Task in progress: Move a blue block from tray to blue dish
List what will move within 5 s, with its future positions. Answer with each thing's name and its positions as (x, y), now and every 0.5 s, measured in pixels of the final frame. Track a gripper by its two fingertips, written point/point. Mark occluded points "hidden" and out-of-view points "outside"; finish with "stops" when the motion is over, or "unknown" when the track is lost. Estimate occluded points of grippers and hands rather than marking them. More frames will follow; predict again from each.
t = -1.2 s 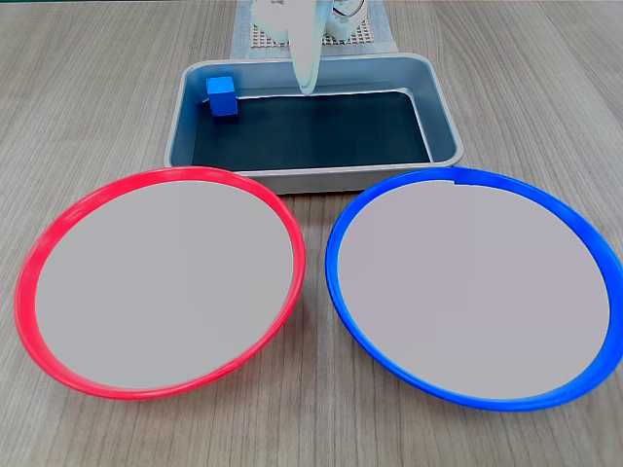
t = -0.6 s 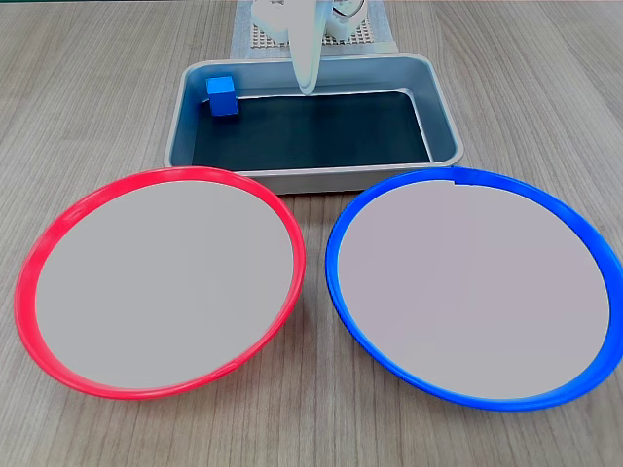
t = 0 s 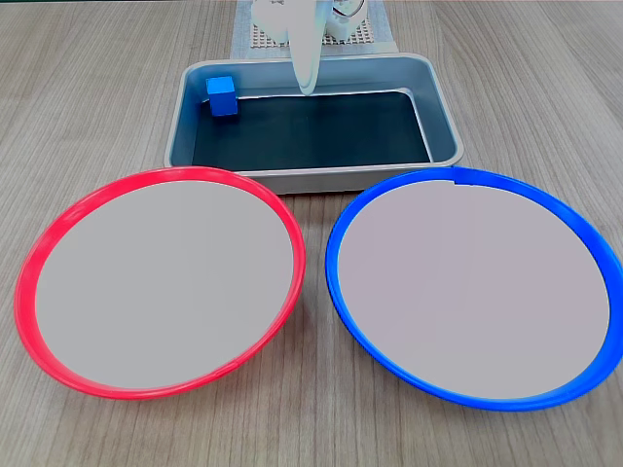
blue block: (222, 96) (222, 96) (222, 96) (222, 97) (223, 96) (224, 99) (278, 65) (387, 161) (481, 314) (509, 311) (509, 311)
white robot gripper: (305, 93)/(310, 93) (284, 47)/(296, 41) (194, 31)/(234, 38) (173, 77)/(221, 82) (202, 81)/(249, 80) (206, 96)/(246, 96) (256, 74)/(300, 73) (361, 161)/(415, 157) (442, 240)/(476, 237) (358, 113)/(367, 113) (305, 78)/(310, 78)

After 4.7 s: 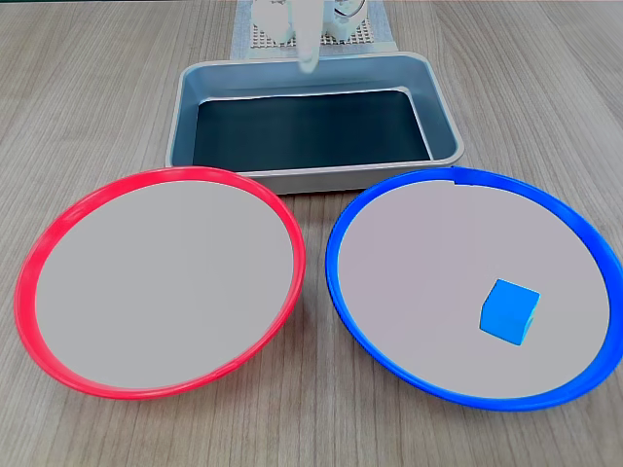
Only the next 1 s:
white robot gripper: (306, 72)/(311, 72) (305, 82)/(310, 82) (304, 91)/(309, 91)

